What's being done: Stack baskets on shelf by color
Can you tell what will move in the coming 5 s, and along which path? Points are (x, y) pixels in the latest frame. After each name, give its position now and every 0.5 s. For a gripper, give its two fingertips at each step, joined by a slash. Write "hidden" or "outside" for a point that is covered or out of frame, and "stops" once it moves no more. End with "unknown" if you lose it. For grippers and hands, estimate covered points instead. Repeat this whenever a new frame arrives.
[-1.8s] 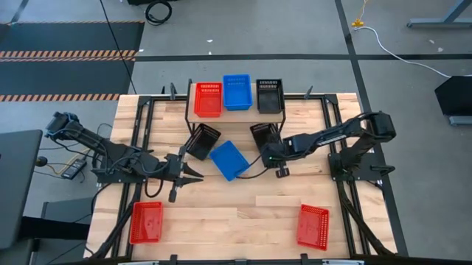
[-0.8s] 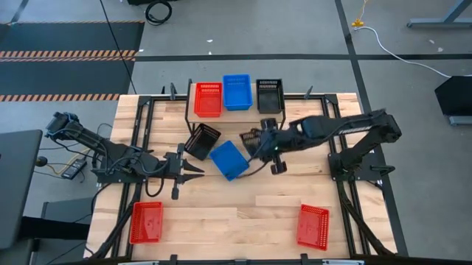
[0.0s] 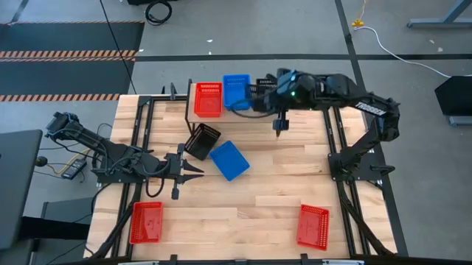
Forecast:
black plastic basket: (260, 98) (269, 91) (270, 89) (269, 89) (269, 91) (269, 94) stops
robot's right gripper: (264, 100)/(264, 100) (270, 91)/(270, 91) (268, 87)/(268, 87) (265, 95)/(265, 94) (266, 107)/(266, 102) (265, 113)/(265, 108) (255, 105)/(256, 99) (243, 105)/(243, 99) (241, 106)/(242, 101) stops

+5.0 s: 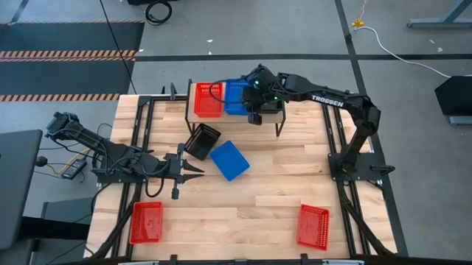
red plastic basket: (313, 227) (313, 227) (313, 227) (313, 227) (313, 227) (313, 227) (313, 227) (304, 217) (293, 206) (291, 197) (292, 198)
robot's left gripper: (205, 172)/(204, 175) (205, 172)/(204, 174) (205, 170)/(205, 173) (203, 152)/(203, 155) (196, 154)/(198, 160) (192, 156)/(193, 162) stops
robot's right gripper: (240, 109)/(240, 104) (246, 110)/(246, 105) (244, 107)/(244, 102) (254, 142)/(253, 136) (275, 180)/(275, 169) (291, 210)/(292, 199) (295, 228)/(301, 219) (295, 220)/(303, 213) (278, 217)/(278, 214) (282, 217)/(282, 210) (266, 205)/(273, 196)

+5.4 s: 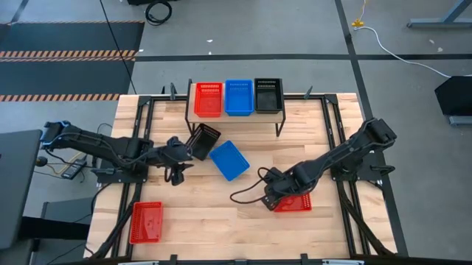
red plastic basket: (292, 198) (287, 188) (283, 177) (278, 167) (242, 122) (218, 92) (209, 86) (209, 85) (210, 82) (208, 88) (210, 96)
robot's left gripper: (193, 160)/(194, 165) (193, 161)/(194, 167) (193, 162)/(194, 167) (194, 162)/(195, 167) (195, 161)/(196, 167) (201, 158)/(202, 164) (206, 140)/(208, 147) (198, 106)/(202, 113) (193, 92)/(198, 98) (196, 93)/(200, 99) (196, 95)/(200, 101)
robot's right gripper: (269, 199)/(277, 191) (270, 201)/(276, 193) (274, 196)/(274, 195) (265, 188)/(265, 187) (232, 144)/(232, 144) (211, 104)/(211, 104) (204, 105)/(204, 105) (204, 103)/(204, 103) (203, 99)/(203, 99) (202, 103)/(202, 101) (200, 102)/(202, 96)

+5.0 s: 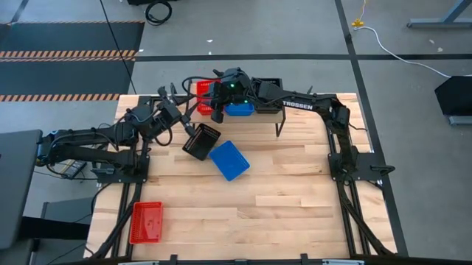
robot's left gripper: (196, 95)/(200, 101) (196, 95)/(200, 101) (196, 95)/(200, 101) (196, 95)/(200, 101) (196, 95)/(201, 101) (196, 95)/(200, 101) (191, 94)/(195, 99) (178, 94)/(182, 99) (178, 94)/(183, 100) (199, 97)/(202, 103) (211, 98)/(212, 105)
robot's right gripper: (200, 102)/(202, 96) (204, 106)/(205, 99) (204, 104)/(204, 100) (202, 101)/(202, 100) (203, 108)/(203, 104) (202, 110)/(202, 104) (213, 108)/(214, 98) (210, 105)/(211, 95) (213, 105)/(214, 96) (235, 94)/(237, 84) (258, 79)/(262, 70)

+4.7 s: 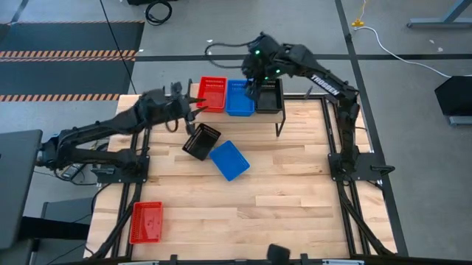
robot's left gripper: (206, 100)/(208, 106) (212, 98)/(213, 104) (209, 93)/(211, 99) (209, 101)/(209, 107) (212, 97)/(213, 107) (210, 101)/(211, 111) (204, 109)/(205, 116) (200, 112)/(201, 117) (199, 111)/(201, 116) (198, 111)/(200, 114) (201, 115)/(201, 116)
robot's right gripper: (243, 88)/(246, 79) (271, 79)/(275, 72) (281, 95)/(286, 88) (275, 88)/(279, 80) (273, 92)/(277, 83) (275, 93)/(279, 84) (275, 93)/(279, 85) (275, 95)/(279, 87) stops

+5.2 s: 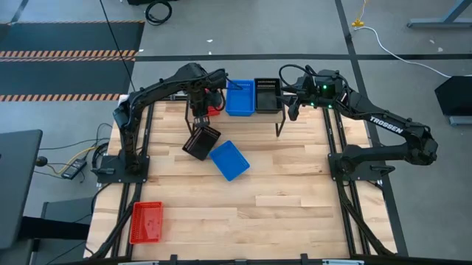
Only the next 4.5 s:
black plastic basket: (201, 141) (201, 141) (201, 141) (201, 141) (201, 141) (201, 141) (202, 141) (204, 148) (214, 133) (240, 90)
robot's left gripper: (202, 117)/(202, 117) (202, 116)/(202, 117) (201, 114)/(201, 119) (195, 104)/(196, 111) (197, 130)/(197, 138) (194, 150)/(193, 157) (195, 152)/(193, 160) (188, 162)/(188, 162) (206, 152)/(206, 153) (235, 114)/(235, 114)
robot's right gripper: (276, 97)/(280, 89) (276, 99)/(280, 90) (276, 99)/(280, 91) (276, 99)/(280, 90) (276, 99)/(280, 91) (273, 110)/(276, 102) (273, 115)/(275, 107) (273, 115)/(275, 106) (273, 115)/(275, 107) (276, 118)/(279, 109)

